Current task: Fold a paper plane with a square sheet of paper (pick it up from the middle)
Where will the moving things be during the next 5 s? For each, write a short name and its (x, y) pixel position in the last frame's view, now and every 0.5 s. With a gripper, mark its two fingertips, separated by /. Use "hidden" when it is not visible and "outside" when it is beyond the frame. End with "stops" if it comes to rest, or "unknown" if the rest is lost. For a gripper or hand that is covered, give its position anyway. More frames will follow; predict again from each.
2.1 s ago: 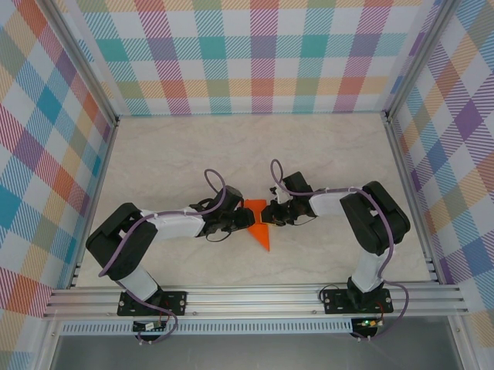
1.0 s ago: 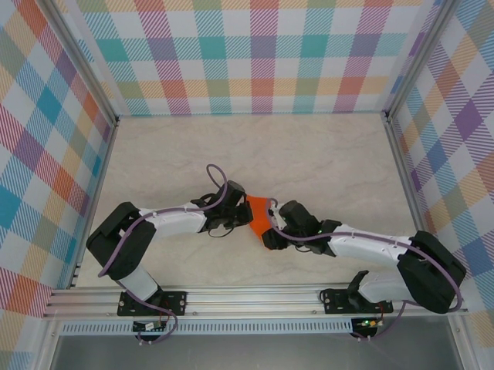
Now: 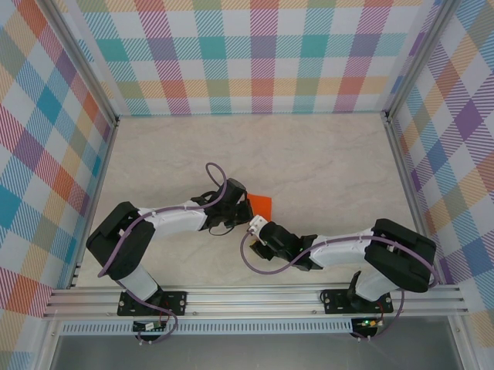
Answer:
robot's left gripper: (251, 216)/(251, 216) (252, 215)/(252, 215) (251, 215)/(252, 215) (242, 210)/(253, 207) (232, 209)/(244, 205) (241, 213)/(250, 210) (237, 224)/(245, 221) (238, 222)/(245, 218) (244, 221)/(251, 218) (255, 217)/(262, 215) (265, 211)/(271, 208)
robot's right gripper: (254, 242)/(262, 232) (257, 238)/(262, 232) (259, 235)/(260, 233) (262, 231)/(262, 231) (265, 230)/(265, 230) (267, 230)/(267, 230) (267, 235)/(267, 235) (264, 234)/(264, 234) (265, 227)/(266, 227) (271, 228)/(272, 228) (271, 228)/(272, 229)

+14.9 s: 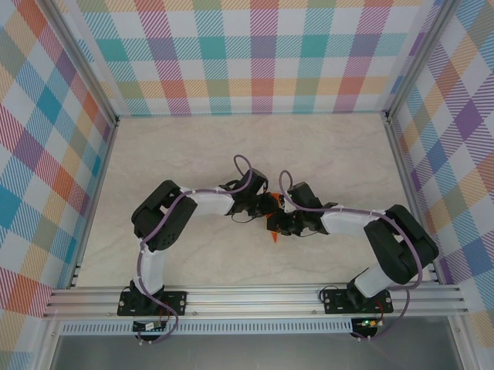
robot's left gripper: (274, 211)/(278, 210) (275, 212)/(278, 211) (275, 214)/(279, 212) (276, 214)/(279, 213) (276, 214)/(279, 213) (276, 214)/(279, 213) (277, 216)/(281, 215) (278, 216)/(281, 215) (278, 216)/(282, 214) (269, 197)/(277, 195) (273, 205)/(279, 204)
robot's right gripper: (266, 228)/(268, 228) (271, 232)/(273, 233) (274, 236)/(276, 236) (278, 244)/(279, 244) (271, 232)/(272, 233) (276, 243)/(277, 243) (280, 245)/(281, 245) (275, 235)/(277, 236) stops

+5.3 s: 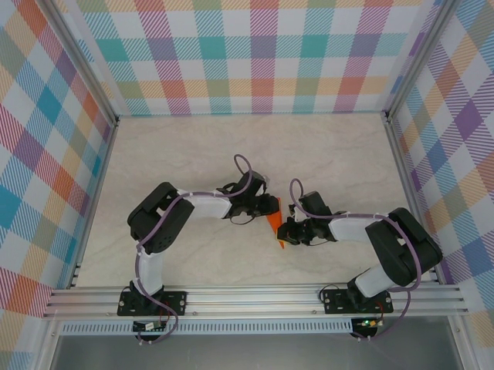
robot's left gripper: (273, 209)/(278, 208) (273, 206)/(278, 205) (267, 199)/(272, 197) (260, 192)/(266, 191) (267, 190)/(273, 189) (272, 214)/(276, 213) stops

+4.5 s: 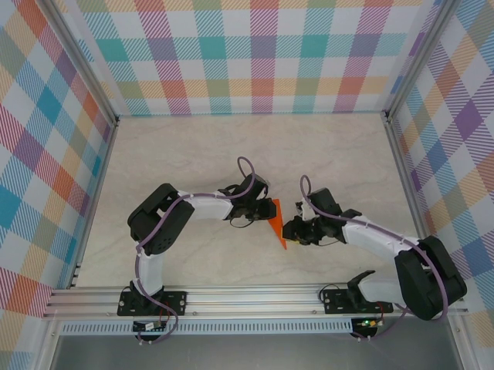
robot's left gripper: (272, 214)/(275, 214) (272, 214)/(275, 213) (272, 213)/(275, 213) (269, 212)/(275, 211) (267, 205)/(277, 204) (260, 205)/(268, 204) (258, 200)/(265, 199) (243, 192)/(260, 190) (254, 207)/(273, 204) (255, 210)/(272, 207) (258, 215)/(265, 213)
robot's right gripper: (281, 237)/(286, 238) (275, 232)/(278, 233) (275, 234)/(278, 235) (275, 234)/(278, 235) (275, 234)/(277, 235) (275, 234)/(278, 235) (277, 237)/(281, 238) (288, 226)/(295, 229) (290, 227)/(299, 230) stops

